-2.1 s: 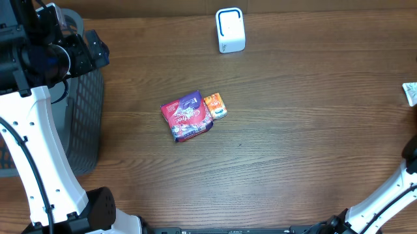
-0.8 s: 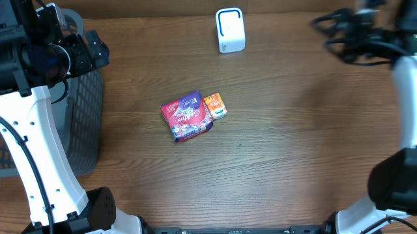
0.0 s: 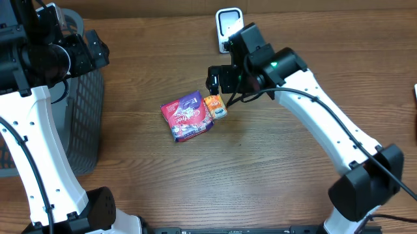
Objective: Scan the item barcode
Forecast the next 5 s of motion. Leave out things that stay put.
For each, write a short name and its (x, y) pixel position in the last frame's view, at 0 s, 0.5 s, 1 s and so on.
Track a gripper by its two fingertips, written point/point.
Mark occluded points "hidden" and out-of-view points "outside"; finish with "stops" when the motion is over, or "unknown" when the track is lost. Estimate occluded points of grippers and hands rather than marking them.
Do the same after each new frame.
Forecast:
small orange tissue pack: (216, 106) (216, 106) (216, 106) (216, 106) (230, 105) (241, 105) (242, 105) (245, 105) (257, 107) (265, 108) (266, 109)
robot's right gripper: (210, 86)/(241, 83) (219, 100)/(231, 100) (221, 105)/(228, 105) (220, 106)/(230, 106) (233, 109)/(233, 109) (261, 105)/(261, 105) (248, 91)/(257, 92) (246, 105)/(253, 106) (262, 105)/(270, 106) (260, 97)/(279, 97) (256, 111)/(269, 110)

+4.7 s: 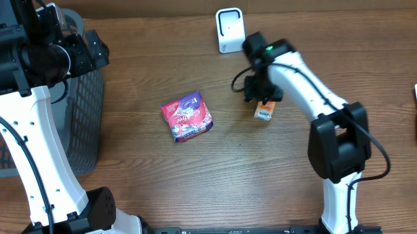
small orange tissue pack: (265, 109) (264, 109) (241, 98) (229, 110) (233, 108) (236, 105) (235, 105) (234, 103) (230, 93) (227, 89) (248, 54)
robot's right gripper: (250, 103)/(268, 102) (263, 111)/(267, 111) (242, 97)/(242, 97) (232, 112)/(232, 112) (262, 100)/(275, 105) (241, 98)/(251, 101) (239, 104)/(245, 106) (243, 107)/(243, 107) (234, 90)/(234, 90) (234, 88)/(234, 88) (255, 62)/(255, 63)

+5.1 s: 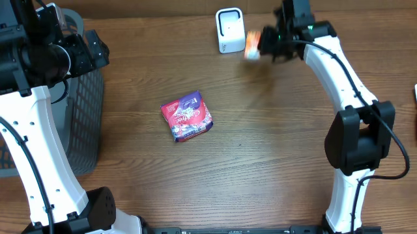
small orange tissue pack: (253, 45) hidden hidden hidden (405, 72) (403, 86) (401, 95) stops
pink and purple Carefree pack: (187, 116) (187, 116) (187, 116) (187, 116) (187, 116) (187, 116) (187, 116) (187, 116) (187, 116) (192, 115) (203, 110)
robot's right gripper: (261, 41)/(261, 41) outside (240, 14)/(240, 14) (265, 8)/(265, 8) (390, 52)/(390, 52) (410, 79)/outside (385, 31)/(405, 56) (227, 87)/(244, 86) (201, 108)/(201, 108) (205, 111)/(205, 111) (236, 117)/(236, 117)

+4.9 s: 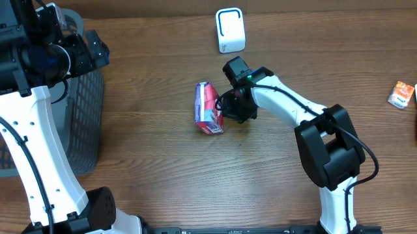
pink and purple Carefree pack: (208, 109) (180, 115) (180, 115) (195, 115) (210, 114) (245, 118) (244, 118) (244, 118) (243, 118) (238, 115) (218, 116)
robot's right gripper: (232, 117)/(232, 117) (246, 96)/(246, 96) (202, 98)/(227, 101) (198, 118)/(204, 118) (227, 119)/(229, 120) (257, 122)/(273, 121) (214, 115)/(242, 107) (219, 127)/(240, 116) (232, 125)/(235, 123) (223, 116)/(226, 115) (205, 100)/(206, 100)

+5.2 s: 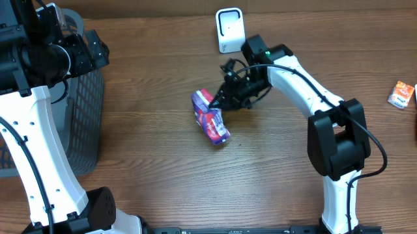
pink and purple Carefree pack: (210, 117) (225, 118) (229, 119) (229, 119) (229, 119) (229, 119) (229, 119) (238, 119) (280, 118) (298, 121) (270, 123)
robot's right gripper: (212, 108)/(213, 109) (257, 108)/(275, 115) (252, 103)/(273, 107) (235, 114)/(256, 116) (235, 122)/(265, 116) (244, 100)/(273, 104) (236, 106)/(254, 111) (251, 113)/(251, 113) (309, 100)/(309, 100) (309, 101)/(312, 101) (261, 115)/(269, 115)

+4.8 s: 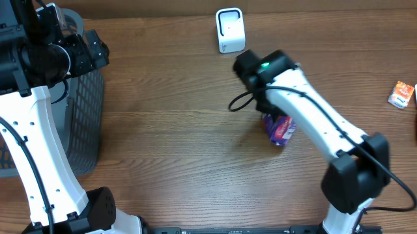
pink and purple Carefree pack: (280, 125) (255, 120) (241, 121) (228, 121) (223, 118) (223, 92) (230, 22) (236, 22) (242, 17) (345, 45) (416, 92)
robot's right gripper: (285, 110)/(288, 110) (213, 134)/(244, 128) (238, 106)/(272, 107) (233, 118)/(256, 127) (237, 122)/(240, 124) (234, 92)/(236, 93) (247, 19)/(247, 20) (245, 35)/(245, 36) (247, 28)/(247, 28) (361, 38)/(361, 38) outside

